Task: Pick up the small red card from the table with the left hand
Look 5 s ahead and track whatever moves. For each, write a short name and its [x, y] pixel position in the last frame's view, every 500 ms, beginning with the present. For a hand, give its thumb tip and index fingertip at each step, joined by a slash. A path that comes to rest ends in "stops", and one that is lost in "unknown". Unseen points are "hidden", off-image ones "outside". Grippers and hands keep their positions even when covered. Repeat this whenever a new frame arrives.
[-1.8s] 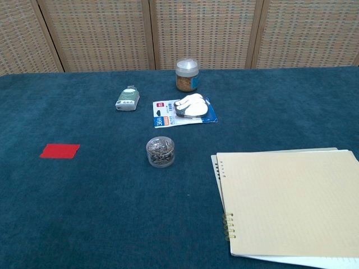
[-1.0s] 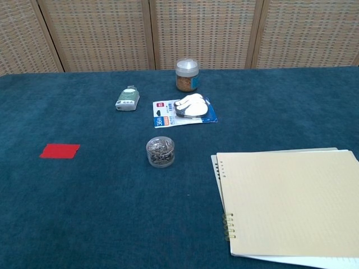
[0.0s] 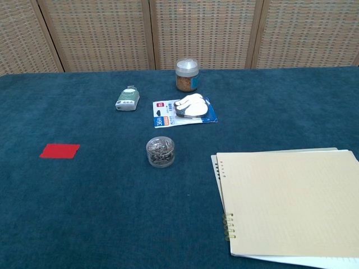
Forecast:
five-fingered robot hand: outside outside [3, 153]/[39, 103] [14, 158]/[50, 113] [25, 157]/[59, 114] [31, 156]/[64, 115] [35, 159]/[69, 119] [39, 159]/[71, 119] [43, 155]/[73, 116] [47, 147]/[75, 107] [49, 139]/[73, 98]

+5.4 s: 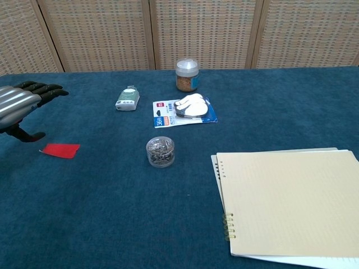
five-fingered robot hand: [44, 134]/[68, 94] [47, 145]/[67, 114] [28, 152]/[42, 137] [25, 152]/[36, 141] [35, 157]/[45, 146] [36, 156]/[45, 147] [41, 155]/[48, 148] [44, 153]/[48, 150] [45, 153]/[48, 151] [45, 149]/[48, 146] [59, 142]/[62, 140]

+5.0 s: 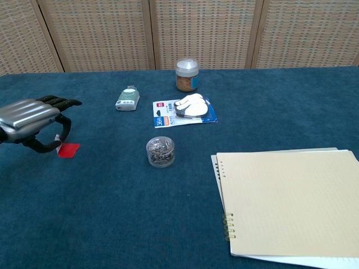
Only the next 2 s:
small red card: [66, 148] [77, 143] [72, 126] [43, 125] hidden
five-fingered robot hand: [59, 142]/[62, 140] [81, 138]/[84, 136] [60, 114]/[69, 98] [27, 109]/[45, 71] outside

